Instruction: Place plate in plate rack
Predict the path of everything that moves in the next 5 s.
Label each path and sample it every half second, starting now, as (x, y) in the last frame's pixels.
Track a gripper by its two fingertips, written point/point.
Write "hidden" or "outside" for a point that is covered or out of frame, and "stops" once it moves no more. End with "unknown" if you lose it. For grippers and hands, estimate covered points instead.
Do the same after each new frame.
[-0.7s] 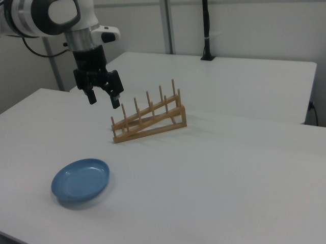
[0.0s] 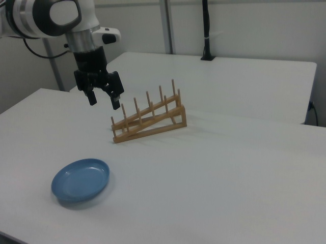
blue plate: (80, 180) (81, 180) (81, 180) (82, 180) (83, 177) (98, 137) (113, 96) (128, 81) (143, 74) (144, 84) (145, 93)
gripper: (117, 108)/(96, 104) (125, 118)/(100, 117) (124, 165)/(99, 167) (113, 183)/(105, 184) (112, 179)/(109, 179) (117, 136)/(116, 137) (127, 92)/(126, 92) (143, 65)/(142, 65) (153, 70)/(152, 70) (154, 78)/(153, 79) (150, 81)/(146, 83)

